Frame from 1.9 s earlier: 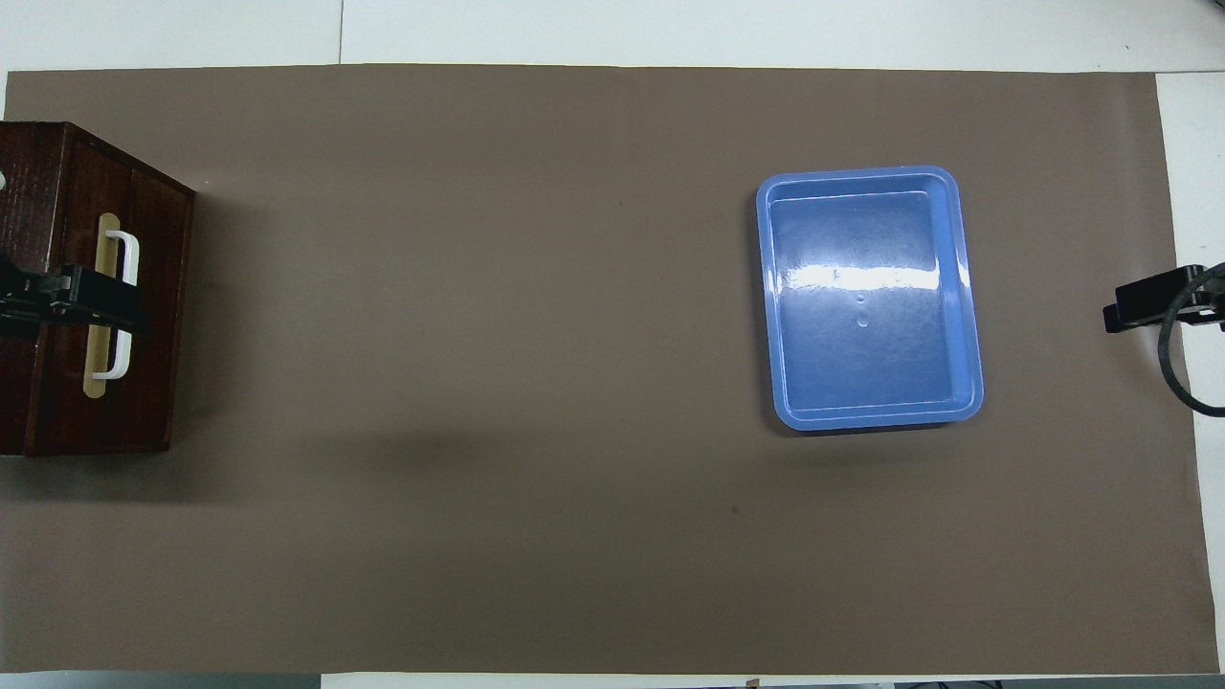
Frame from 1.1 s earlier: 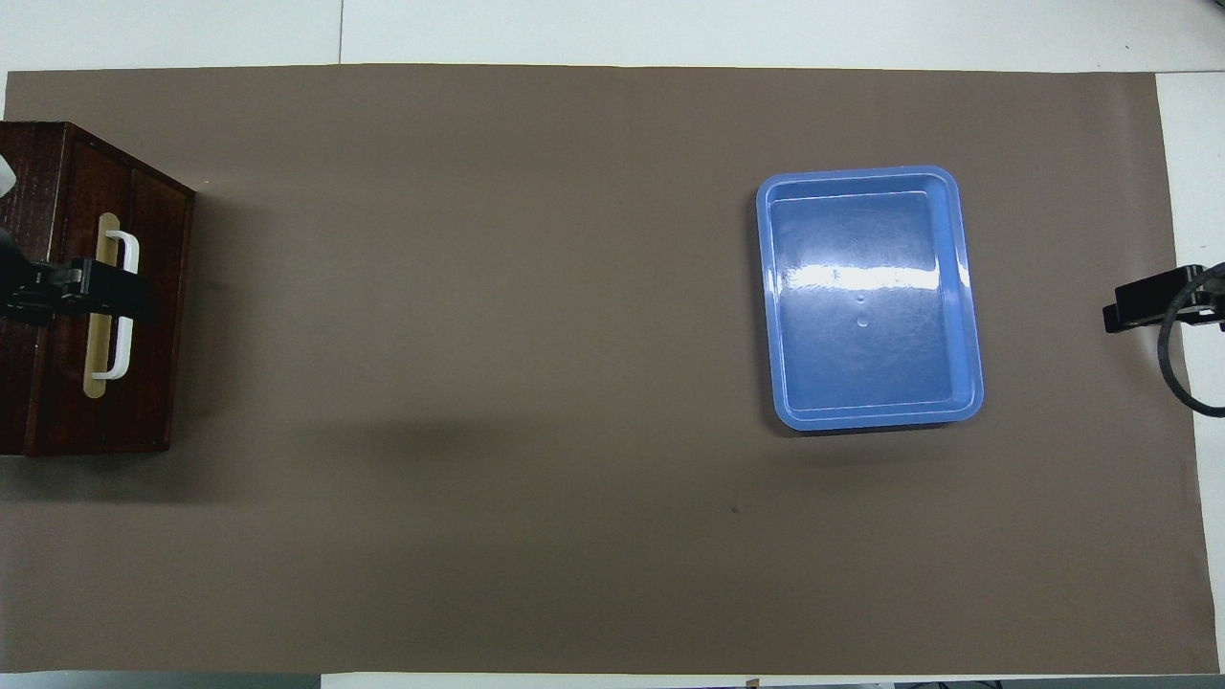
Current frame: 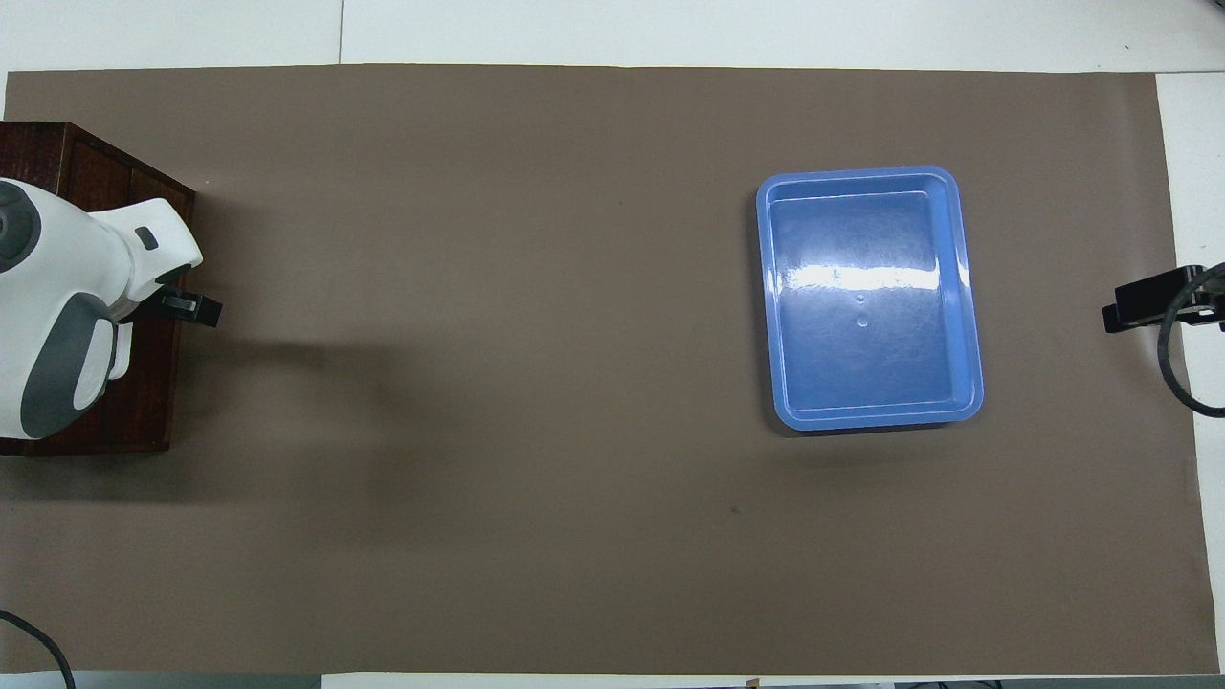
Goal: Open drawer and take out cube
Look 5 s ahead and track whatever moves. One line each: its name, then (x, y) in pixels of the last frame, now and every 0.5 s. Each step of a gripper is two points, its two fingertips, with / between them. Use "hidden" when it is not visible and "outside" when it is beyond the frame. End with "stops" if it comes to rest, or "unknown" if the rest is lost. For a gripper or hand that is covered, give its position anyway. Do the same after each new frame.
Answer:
wooden drawer with white handle: (73, 300) (84, 300) (125, 301) (144, 302) (157, 302) stops
yellow cube: hidden hidden (102, 316) (131, 317) hidden (155, 320) (155, 320) (155, 320) (155, 320) (150, 316) (147, 286)
robot's left gripper: (196, 310)/(111, 290) (235, 309)/(153, 293) (324, 309)/(245, 296) (337, 309)/(258, 300) (359, 315)/(280, 307) (331, 300)/(247, 298) (151, 250)/(65, 297) (102, 249)/(74, 331) (116, 275)/(118, 353) (133, 286)/(138, 345) (92, 263)/(95, 312)
robot's right gripper: (1221, 318)/(1114, 319) (1218, 320)/(1111, 321) (1207, 337)/(1101, 330) (1191, 363)/(1086, 350) (1191, 364)/(1087, 350) (1191, 364)/(1087, 350) (1192, 364)/(1087, 350) (1192, 362)/(1088, 349) (1191, 360)/(1087, 347) (1152, 367)/(1050, 340) (1046, 387)/(967, 330)

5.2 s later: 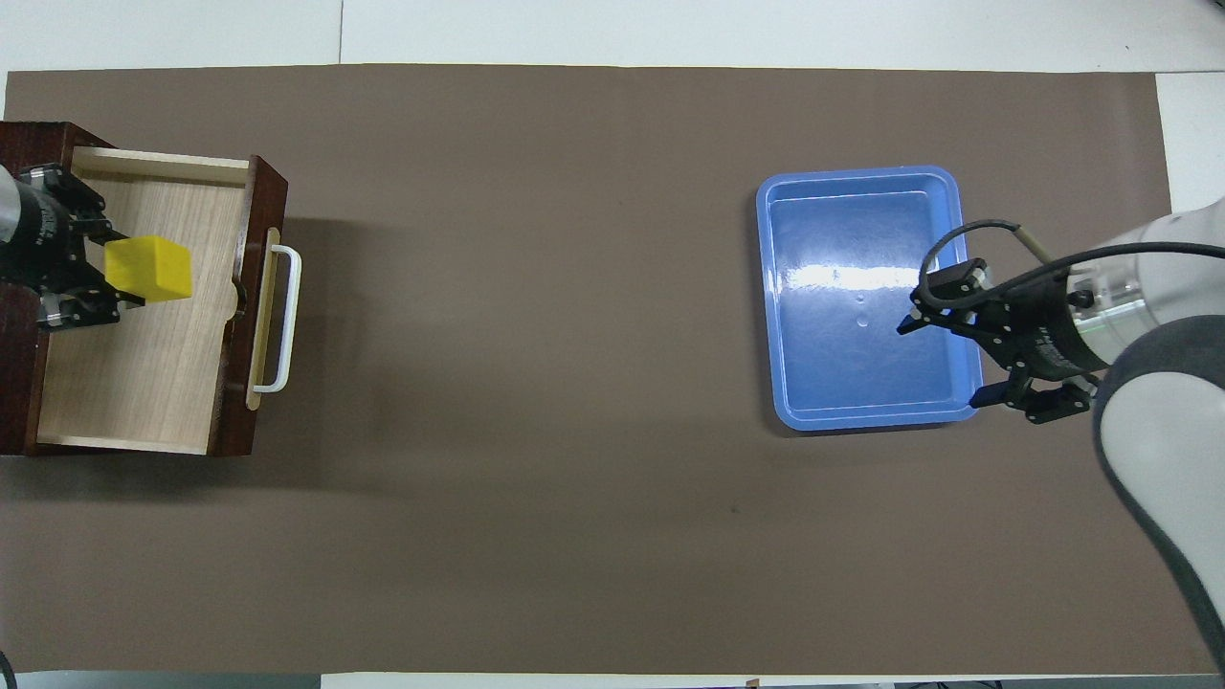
yellow cube: (147, 268) (364, 299) (507, 342) (546, 353) (554, 354) (558, 357) (561, 362) (561, 362) (561, 361) stops
robot's left gripper: (120, 246)/(127, 297) (352, 280)/(363, 329) (488, 332)/(505, 377) (514, 339)/(531, 385) (526, 333)/(540, 380) stops
robot's right gripper: (975, 394)/(907, 327) (794, 400)/(749, 324) (695, 407)/(663, 328) (664, 412)/(637, 332) (632, 420)/(604, 342) (613, 417)/(584, 339) (588, 384)/(568, 303) (585, 386)/(564, 306) (575, 392)/(554, 313) (576, 390)/(556, 312) (566, 383)/(554, 336)

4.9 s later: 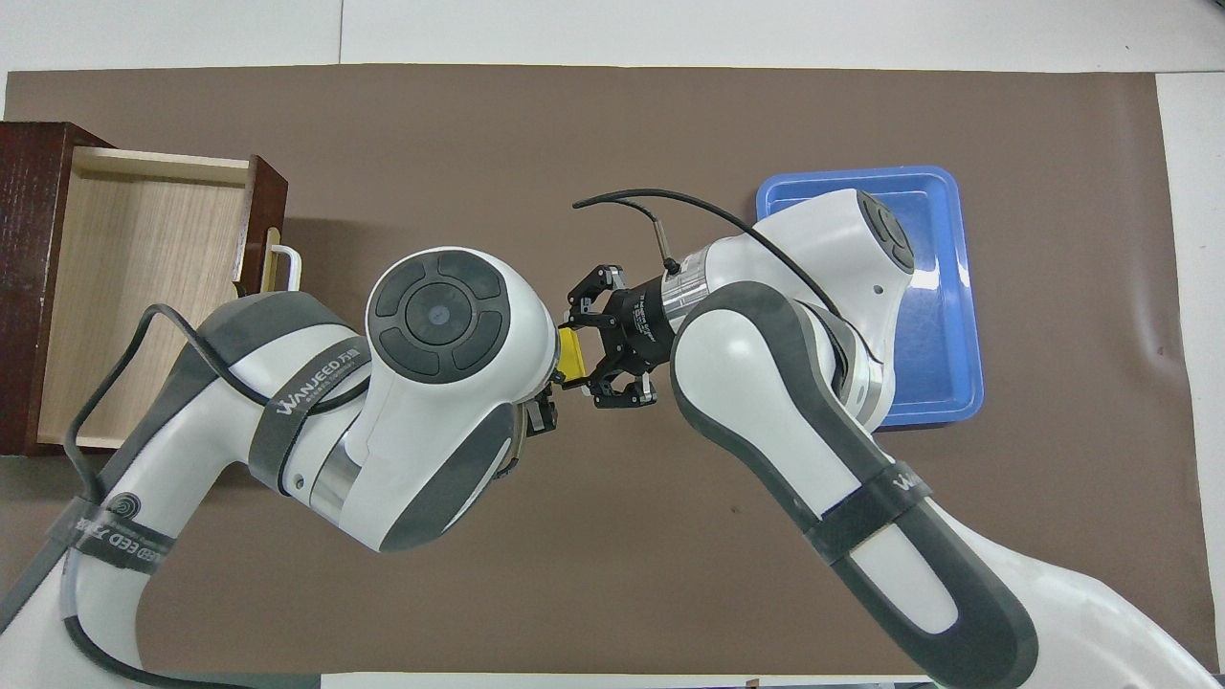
wooden drawer with white handle: (161, 302) (161, 302) (161, 302) (161, 302) (152, 302) (110, 300) (80, 300) stops
yellow cube: (555, 354) (556, 351) (558, 348) (643, 288) (782, 246) (863, 280) (865, 305) (865, 316) stops
robot's left gripper: (525, 337)/(538, 384) (525, 337)/(538, 384) (460, 292)/(484, 371) (317, 262)/(323, 338) (256, 254)/(248, 330) (170, 249)/(162, 327) (97, 261)/(87, 338) (172, 253)/(139, 332) (167, 299)/(81, 354) (178, 335)/(79, 355) (194, 328)/(93, 333)
robot's right gripper: (566, 383)/(554, 336) (566, 383)/(554, 336) (569, 375)/(558, 328) (650, 319)/(641, 270) (788, 275)/(783, 229) (868, 309)/(860, 269) (864, 334)/(856, 296) (867, 344)/(855, 293) (893, 342)/(871, 278) (964, 324)/(921, 259) (1057, 310)/(975, 282)

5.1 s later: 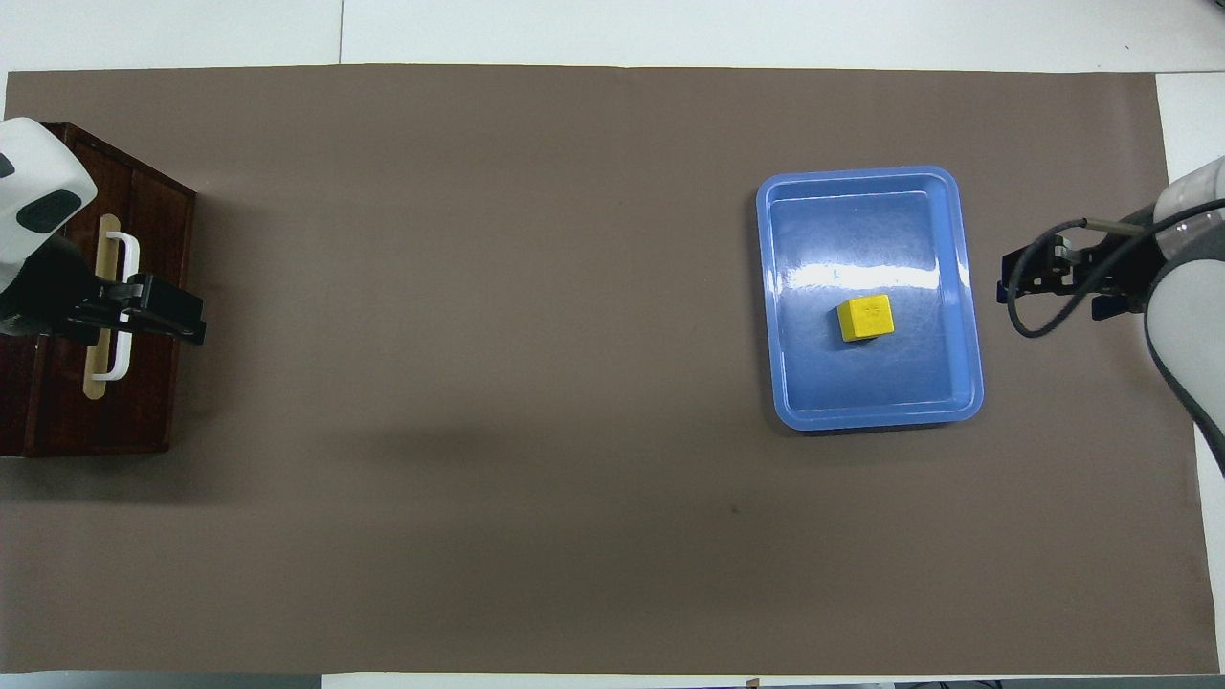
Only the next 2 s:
robot's left gripper: (193, 330)/(94, 332) (171, 332)/(73, 331) (173, 331)/(75, 329) (173, 326)/(75, 323) (170, 315)/(70, 312)
robot's right gripper: (1090, 307)/(1002, 291) (1194, 327)/(1086, 338) (1178, 325)/(1074, 337) (1199, 325)/(1093, 335) (1200, 323)/(1093, 330)

